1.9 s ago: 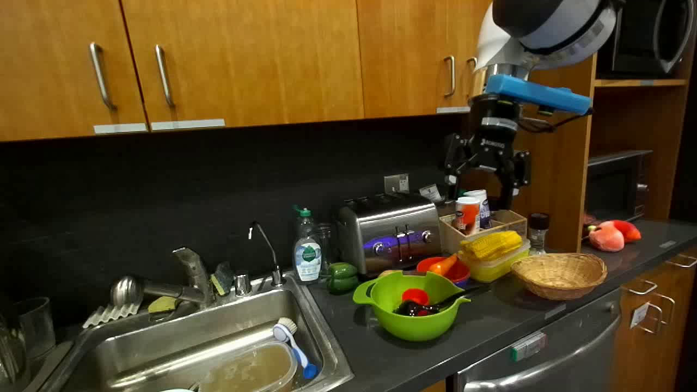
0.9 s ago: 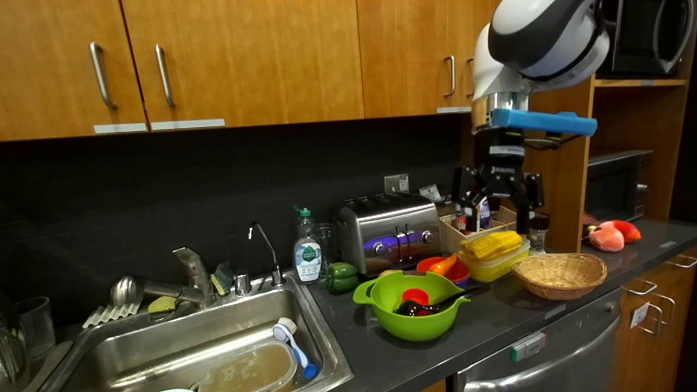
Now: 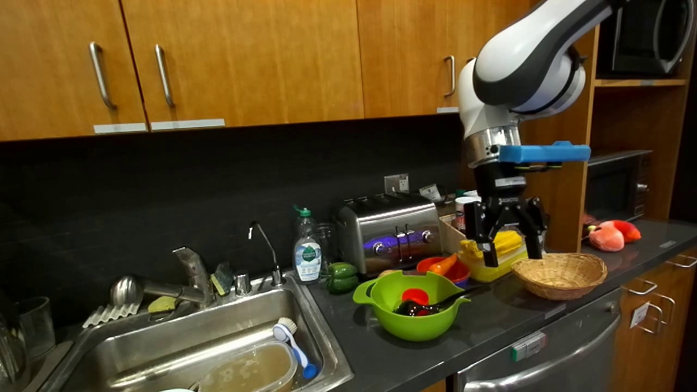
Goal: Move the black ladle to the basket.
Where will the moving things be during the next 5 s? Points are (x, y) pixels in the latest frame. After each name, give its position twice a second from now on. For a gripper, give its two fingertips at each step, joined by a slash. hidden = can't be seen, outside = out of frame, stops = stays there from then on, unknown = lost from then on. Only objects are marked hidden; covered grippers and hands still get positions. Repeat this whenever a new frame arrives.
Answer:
gripper: (533, 260)/(494, 267) (534, 274)/(507, 288) (501, 275)/(488, 300) (439, 229)/(421, 250) (432, 221)/(409, 238) (430, 214)/(407, 228) (444, 219)/(420, 233) (452, 247)/(426, 258) (459, 263)/(432, 272) (445, 265)/(420, 276) (439, 265)/(415, 276)

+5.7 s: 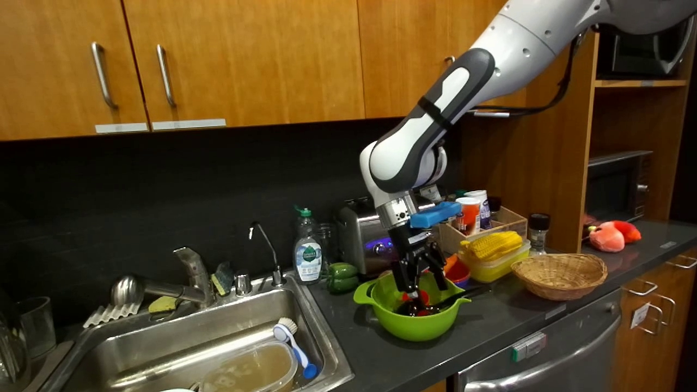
black ladle: (438, 302) (438, 302) (438, 302) (438, 302) (439, 302) (432, 304) (424, 286) (435, 254) (453, 218) (479, 195) (505, 181)
gripper: (443, 290)/(422, 307) (445, 291)/(425, 308) (442, 295)/(430, 306) (444, 297)/(423, 315) (438, 304)/(425, 314) (430, 302)/(426, 305) (419, 283)/(418, 285) (411, 235)/(410, 236) (444, 198)/(442, 198) (476, 197)/(474, 197) (509, 179)/(507, 178)

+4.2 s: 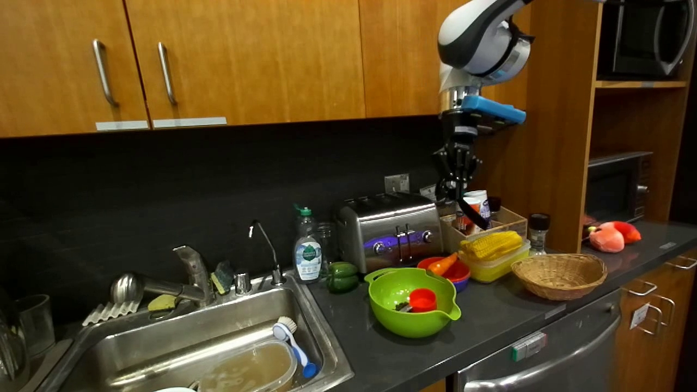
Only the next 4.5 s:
black ladle: (461, 204) (491, 190) (513, 179) (522, 191) (539, 198) (553, 211) (549, 249) (553, 270) (559, 278) (559, 278)
gripper: (457, 201)/(454, 200) (491, 187)/(489, 187) (516, 180)/(513, 180) (522, 190)/(519, 189) (543, 195)/(541, 194) (557, 203)/(554, 202) (561, 210)/(544, 205) (554, 196)/(524, 186) (554, 187)/(530, 178) (558, 196)/(536, 196)

